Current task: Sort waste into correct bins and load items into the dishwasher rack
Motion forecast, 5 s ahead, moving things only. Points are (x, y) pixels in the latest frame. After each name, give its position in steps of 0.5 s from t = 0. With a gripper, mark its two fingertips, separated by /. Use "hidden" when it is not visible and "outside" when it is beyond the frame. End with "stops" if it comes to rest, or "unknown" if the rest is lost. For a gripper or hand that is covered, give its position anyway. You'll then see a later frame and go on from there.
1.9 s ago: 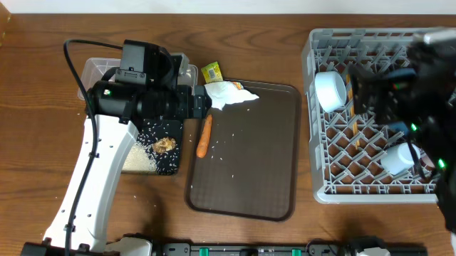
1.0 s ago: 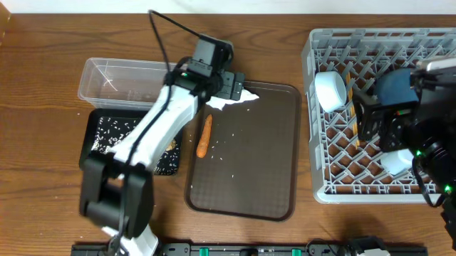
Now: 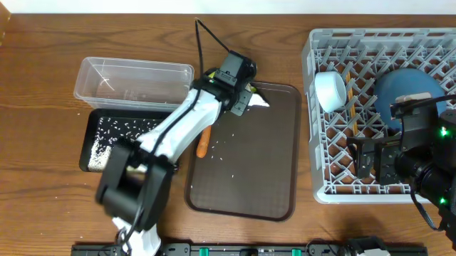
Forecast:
crumpled white napkin: (244, 97) (194, 70) (167, 92) (165, 92) (165, 92) hidden hidden hidden (165, 92) stops
yellow snack wrapper: (229, 87) (229, 88) (229, 88) (229, 88) (229, 88) (199, 66) (175, 60) (159, 80) (155, 84) stops
robot's left gripper: (233, 95)/(233, 95) (174, 68)/(175, 68) (158, 69)/(186, 71) (227, 75)/(249, 87) (234, 94)/(237, 95) (231, 76)/(232, 76) (168, 69)/(172, 70) (175, 88)/(203, 95) (199, 132)/(217, 140) (204, 142)/(211, 145) (197, 149)/(203, 151)

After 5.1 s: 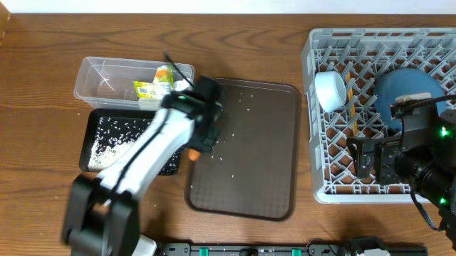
orange carrot: (197, 139) (160, 143) (147, 140) (144, 142) stops
robot's left gripper: (194, 142)/(200, 144) (156, 145)/(163, 144) (136, 150)/(162, 133) (126, 134)/(160, 119) (105, 147)/(144, 133) (93, 126)/(138, 120) (117, 153)/(156, 151) (124, 149)/(161, 147) stops

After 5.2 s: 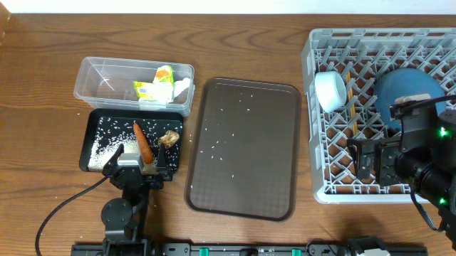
robot's right gripper: (350, 142)/(400, 135) (354, 118)/(408, 104) (332, 147)/(378, 134) (318, 148)/(359, 137) (315, 153)/(354, 141) stops

